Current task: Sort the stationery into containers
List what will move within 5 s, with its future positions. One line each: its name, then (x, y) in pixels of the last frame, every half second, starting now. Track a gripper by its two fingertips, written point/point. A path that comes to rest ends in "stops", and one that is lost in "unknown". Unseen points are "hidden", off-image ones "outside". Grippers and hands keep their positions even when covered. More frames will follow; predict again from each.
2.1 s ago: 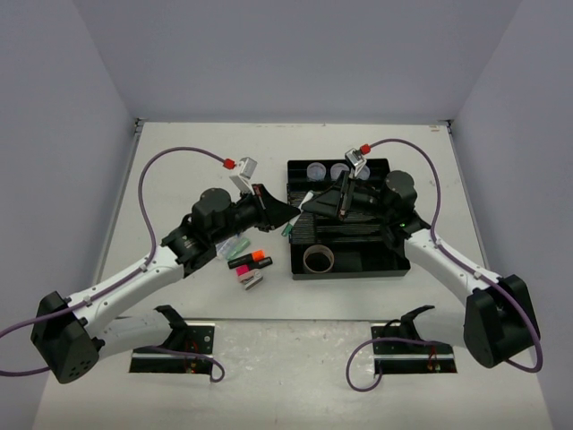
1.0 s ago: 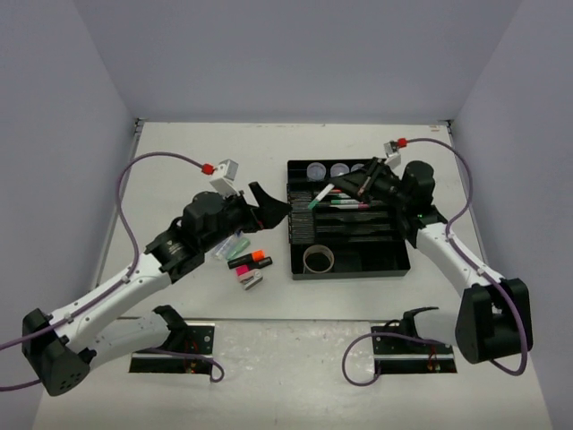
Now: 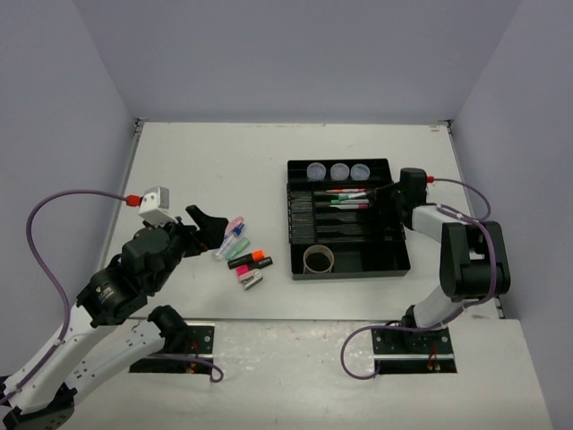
robot's left gripper: (196, 226)/(226, 219) (195, 227)/(225, 222) (202, 234)/(232, 229) stops
robot's right gripper: (366, 192)/(367, 194) (356, 190)/(357, 198) (358, 185)/(360, 194) (358, 174)/(361, 180) (352, 182)/(352, 182) (350, 191)/(350, 191) (352, 194)/(352, 194) (353, 197)/(353, 197) (354, 200)/(355, 202) (353, 193)/(357, 202) (352, 195)/(355, 200)

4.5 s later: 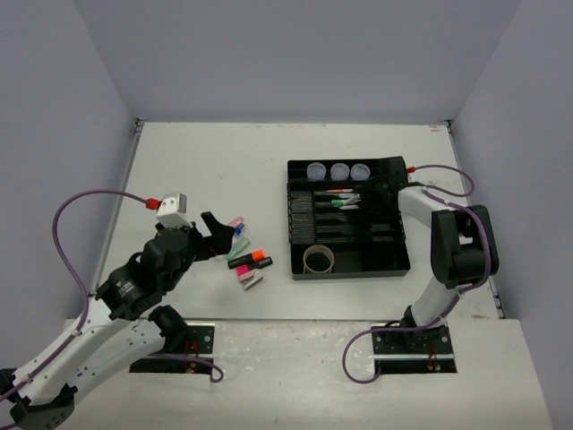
robot's left gripper: (202, 233)/(232, 228) (202, 233)/(232, 228) (201, 233)/(231, 228) (201, 233)/(231, 228) (201, 233)/(231, 228) (201, 233)/(231, 228) (201, 233)/(231, 228) (201, 233)/(231, 228) (209, 239)/(241, 234) (207, 239)/(233, 233) (217, 241)/(239, 237)
robot's right gripper: (353, 193)/(357, 202) (352, 195)/(355, 200) (352, 197)/(354, 203) (351, 198)/(352, 201) (352, 199)/(353, 202) (352, 203)/(353, 206) (353, 201)/(353, 204) (352, 198)/(353, 207) (349, 171)/(352, 179) (338, 219)/(345, 222) (333, 233)/(340, 235)

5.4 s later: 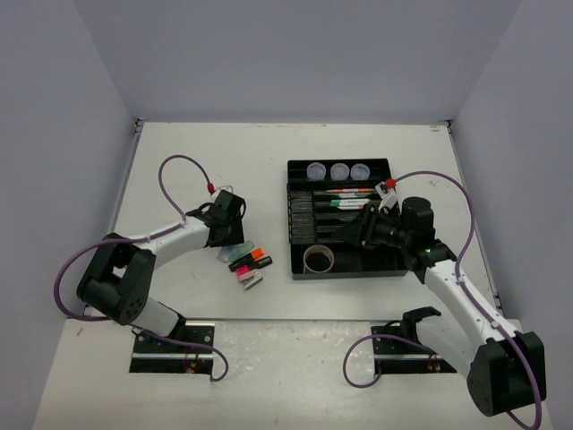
clear bottle with blue cap: (229, 243) (236, 242) (272, 220) (302, 205) (306, 218) stops
translucent pink correction tape: hidden hidden hidden (226, 224) (226, 224) (226, 224) (226, 222) (227, 219) (228, 220) (247, 213) (282, 216)
translucent green correction tape: (240, 251) (251, 246) stops
robot's left gripper: (223, 241)/(238, 239) (233, 239)/(241, 238) (263, 210)/(272, 209) (298, 206)/(307, 204) (287, 201)/(313, 197) (203, 215)/(230, 203) (213, 231)/(233, 224) (221, 223)/(229, 221) (224, 222)/(230, 221) (233, 219)/(238, 219) (283, 222)/(286, 224)
robot's right gripper: (333, 233)/(339, 234) (332, 234)/(338, 235) (335, 231)/(342, 233) (349, 224)/(365, 226) (349, 227)/(365, 230) (346, 229)/(362, 232) (345, 231)/(361, 233) (345, 231)/(361, 233) (343, 232)/(359, 233) (332, 237)/(341, 236) (315, 229)/(322, 231)

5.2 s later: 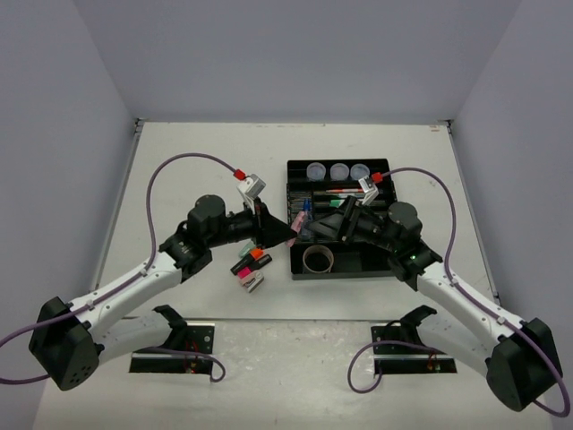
translucent pink correction tape: (295, 228) (299, 232) (307, 228) (327, 214) (331, 213) (335, 212) (337, 214) stops
robot's left gripper: (293, 230)/(296, 232) (297, 233)/(300, 235) (285, 224)/(304, 236) (242, 216)/(271, 220) (234, 227)/(263, 231) (234, 234)/(263, 238) (234, 237)/(264, 241) (234, 247)/(262, 251) (235, 254)/(253, 255) (237, 243)/(251, 244) (243, 243)/(255, 244)
robot's right gripper: (306, 224)/(313, 227) (299, 224)/(301, 224) (306, 221)/(306, 222) (357, 204)/(357, 205) (353, 211)/(353, 212) (344, 207)/(344, 208) (341, 199)/(344, 213) (354, 184)/(356, 198) (362, 196)/(369, 206) (358, 207)/(367, 215) (355, 209)/(363, 217)

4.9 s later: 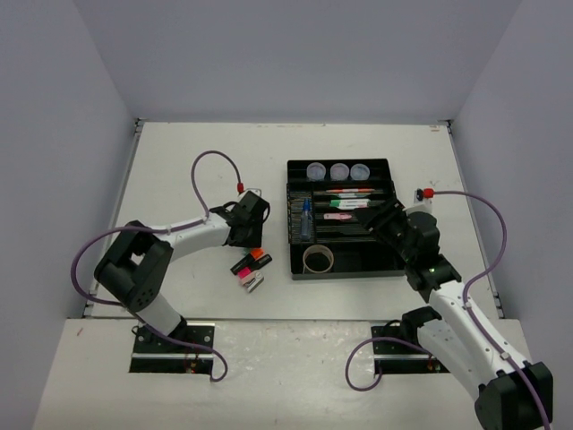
translucent green correction tape: (251, 244) (251, 240) (269, 233) (285, 228) (298, 230) (325, 217) (337, 218) (335, 215) (336, 213) (330, 212) (330, 212)
robot's left gripper: (242, 242)/(255, 243) (246, 241)/(252, 241) (254, 221)/(260, 221) (284, 228)/(289, 231) (289, 232)/(294, 235) (260, 219)/(289, 227) (223, 218)/(256, 222) (219, 229)/(253, 233) (221, 231)/(254, 236) (223, 233)/(256, 238) (234, 254)/(260, 259)
robot's right gripper: (355, 209)/(363, 217) (353, 210)/(362, 217) (319, 218)/(330, 223) (295, 211)/(303, 217) (291, 219)/(294, 220) (318, 206)/(320, 208) (351, 212)/(352, 216) (344, 207)/(345, 211) (347, 208)/(348, 211) (345, 198)/(348, 213) (336, 189)/(348, 199)

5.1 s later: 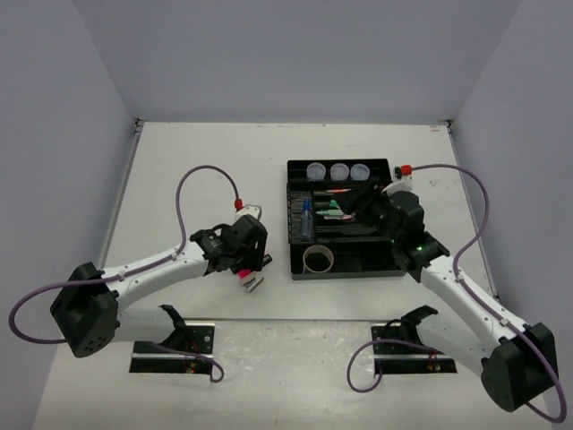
black highlighter with pink cap: (255, 266) (255, 265) (252, 260) (252, 260) (252, 261) (258, 255) (270, 243) (289, 233) (306, 231) (342, 232) (345, 218)
robot's left gripper: (236, 257)/(257, 261) (232, 260)/(251, 264) (234, 256)/(253, 259) (245, 250)/(258, 253) (248, 256)/(260, 259) (254, 257)/(261, 259) (267, 236)/(275, 237) (288, 228)/(295, 228) (276, 222)/(304, 221) (232, 207)/(263, 199) (227, 220)/(258, 215)
robot's right gripper: (335, 195)/(347, 202) (331, 221)/(344, 221) (327, 227)/(339, 227) (326, 228)/(338, 228) (326, 228)/(338, 228) (326, 228)/(337, 228) (309, 247)/(318, 246) (284, 245)/(291, 244) (296, 235)/(299, 236) (331, 229)/(332, 233) (337, 216)/(337, 220)

